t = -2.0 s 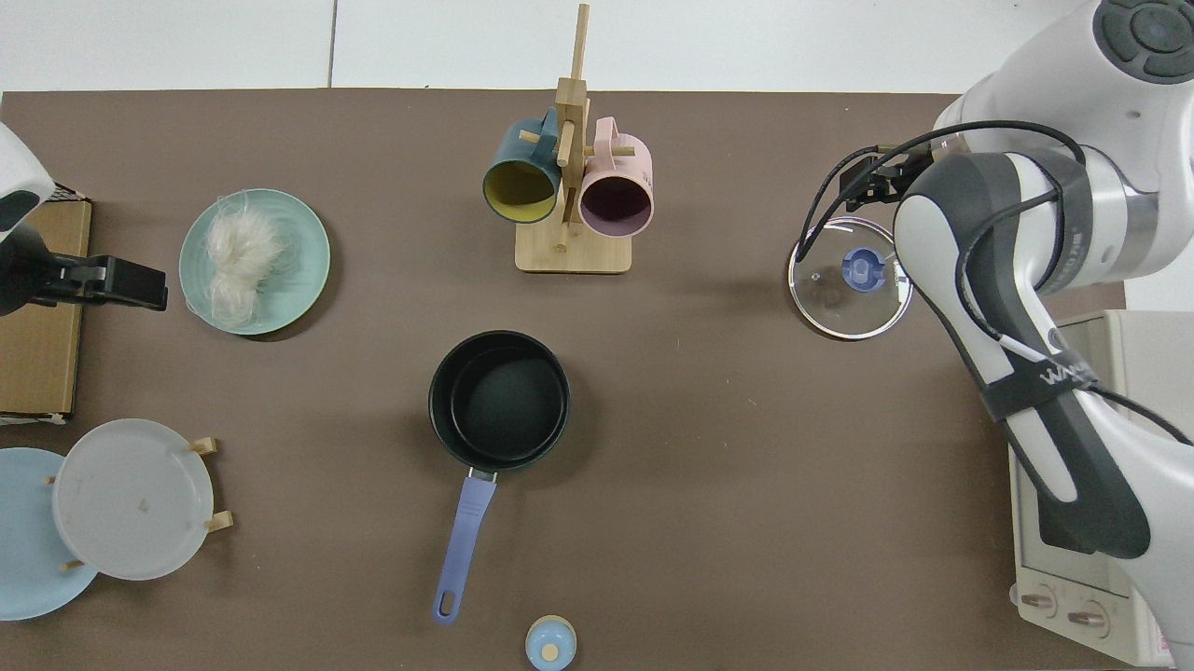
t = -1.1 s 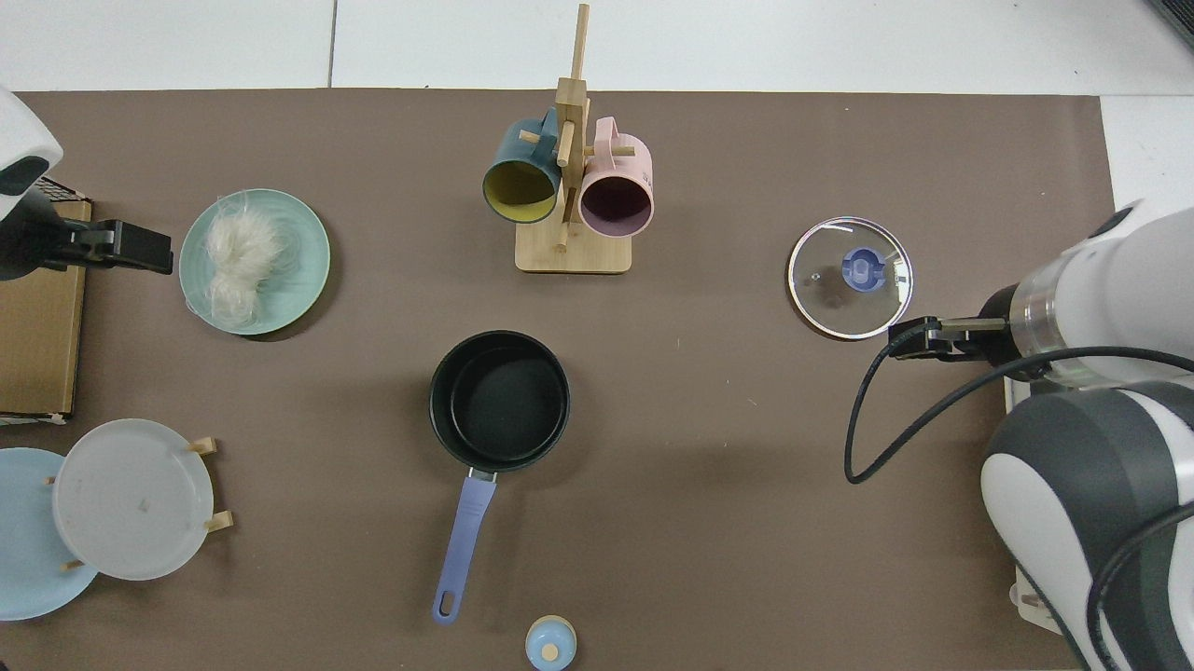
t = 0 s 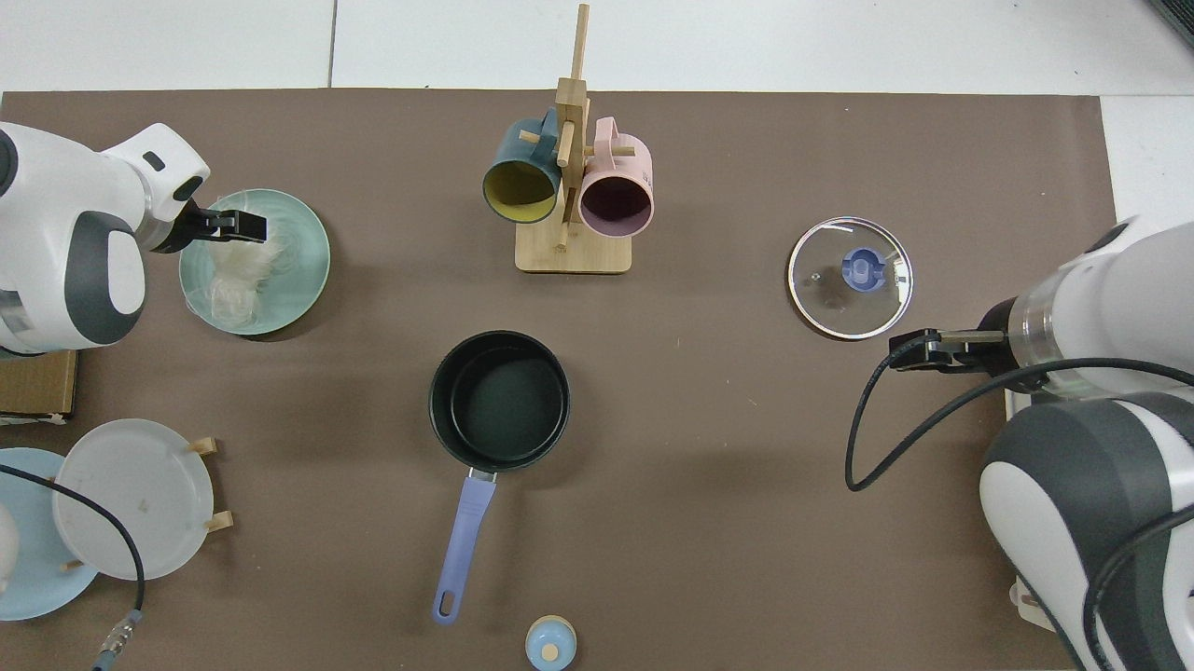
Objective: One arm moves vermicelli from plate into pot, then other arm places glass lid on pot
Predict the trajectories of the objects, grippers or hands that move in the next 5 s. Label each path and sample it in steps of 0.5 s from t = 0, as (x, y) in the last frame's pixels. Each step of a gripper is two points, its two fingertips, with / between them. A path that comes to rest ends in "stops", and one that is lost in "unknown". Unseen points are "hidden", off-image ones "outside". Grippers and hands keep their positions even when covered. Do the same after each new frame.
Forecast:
white vermicelli bundle: (241, 259) (241, 263) (237, 265) (226, 258) (240, 291) (385, 363) (487, 410) (496, 408) stops
robot's left gripper: (259, 234)/(189, 234) (275, 251)/(209, 251) (274, 255)/(229, 254) (259, 246)/(227, 244) (261, 256)/(225, 254) (428, 335)/(391, 338) (512, 386)/(477, 389) (524, 384)/(471, 390) (425, 317)/(347, 324) (288, 308)/(197, 312) (202, 323)/(102, 320)
robot's right gripper: (999, 366)/(907, 362) (998, 366)/(906, 363) (997, 367)/(906, 363) (991, 342)/(902, 338) (957, 270)/(880, 262) (904, 252)/(837, 245) (894, 273)/(830, 267) (897, 288)/(833, 282) (897, 274)/(833, 269) (885, 269)/(844, 266) (885, 256)/(843, 254)

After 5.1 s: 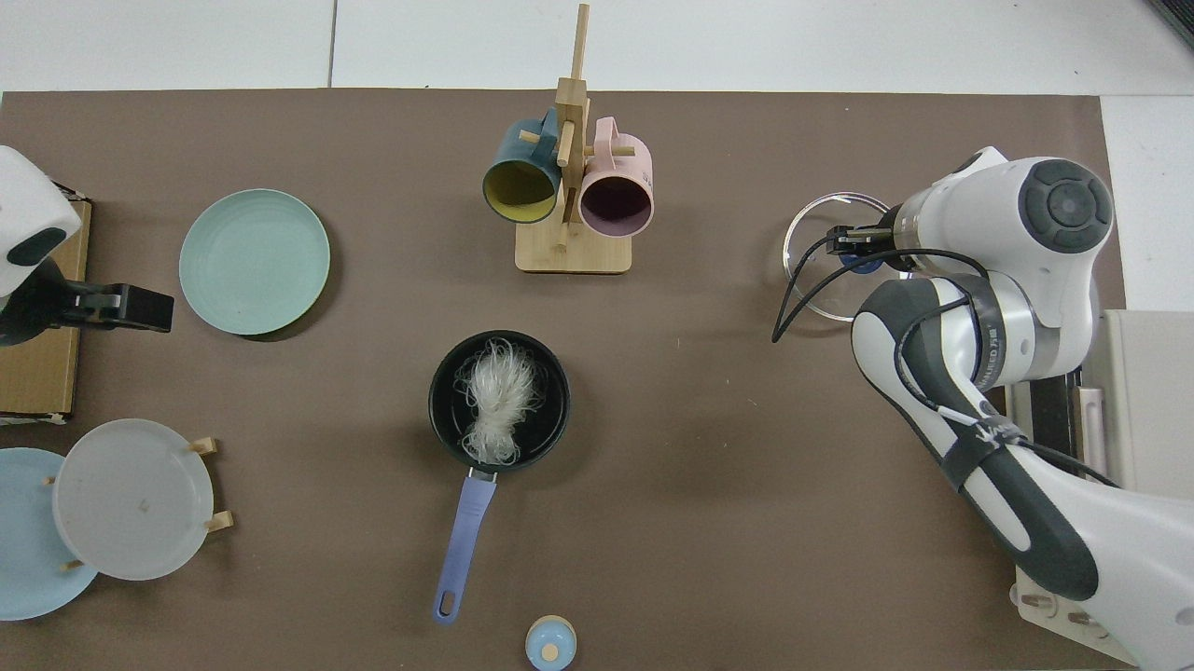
glass lid with blue knob: (847, 257) (838, 312) (678, 405) (551, 448) (502, 401) (500, 425) (501, 417) (502, 408) stops
robot's left gripper: (168, 321)/(66, 319) (171, 310)/(66, 302) (169, 300)/(65, 294) stops
robot's right gripper: (885, 249)/(842, 247) (881, 301)/(828, 300) (720, 394)/(666, 386) (582, 451)/(529, 441) (519, 406)/(470, 398) (515, 428)/(467, 421) (522, 414)/(475, 406) (522, 407)/(474, 400) (522, 407)/(475, 400) (528, 399)/(480, 392) (527, 397)/(479, 391)

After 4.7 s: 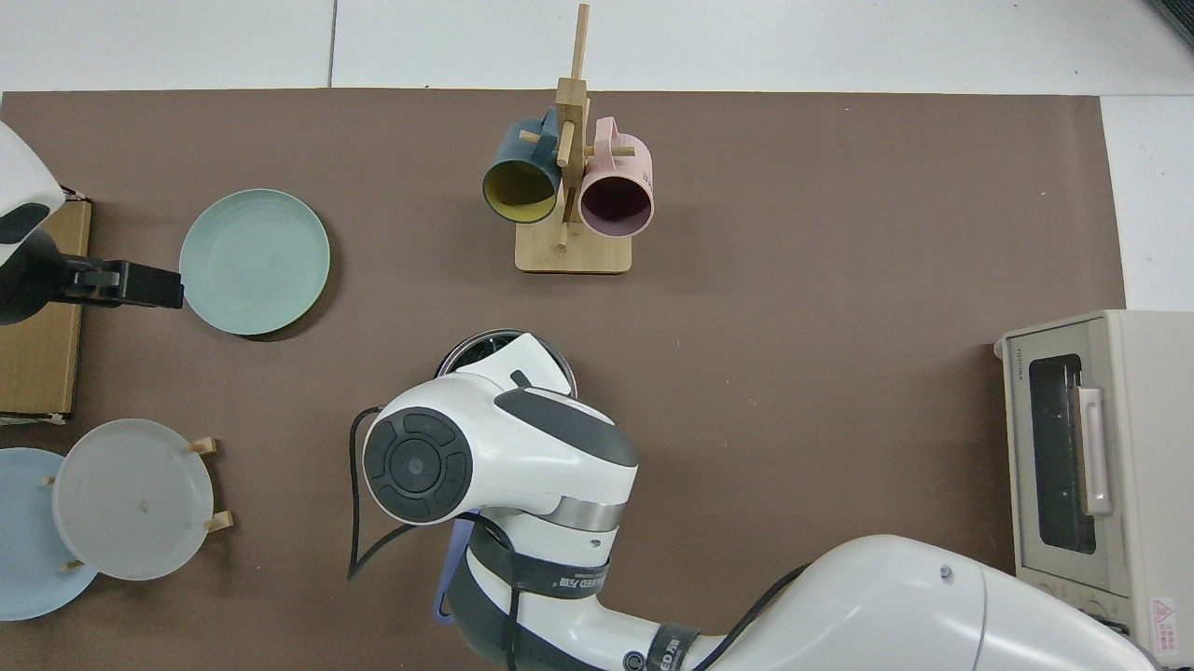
robot's right gripper: (527, 397)/(479, 391) (527, 397)/(479, 391) (527, 397)/(479, 391) (527, 398)/(479, 391) (534, 407)/(461, 398) (542, 390)/(467, 377) (545, 338)/(525, 331) (547, 355)/(546, 355) (547, 357)/(545, 356) (562, 360)/(561, 359) (647, 343)/(646, 343)

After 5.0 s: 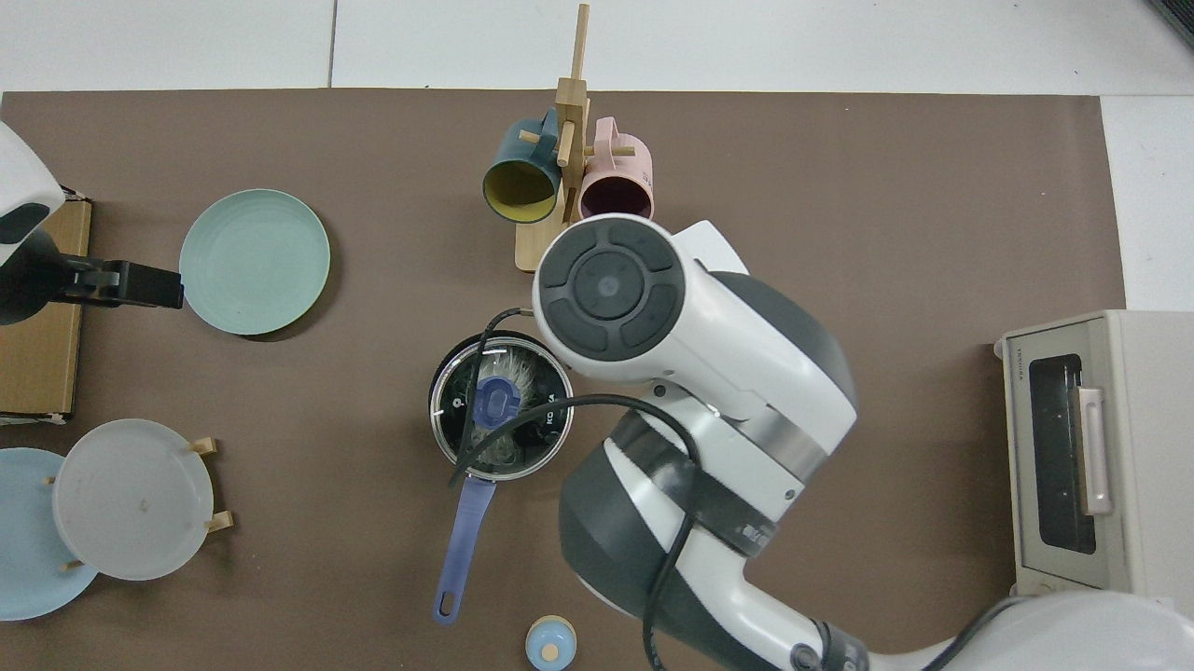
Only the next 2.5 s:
robot's right gripper: (647, 343)/(646, 343) (851, 330)/(825, 328) (954, 338)/(881, 332) (964, 347)/(872, 341) (966, 349)/(877, 339) (979, 352)/(887, 342)

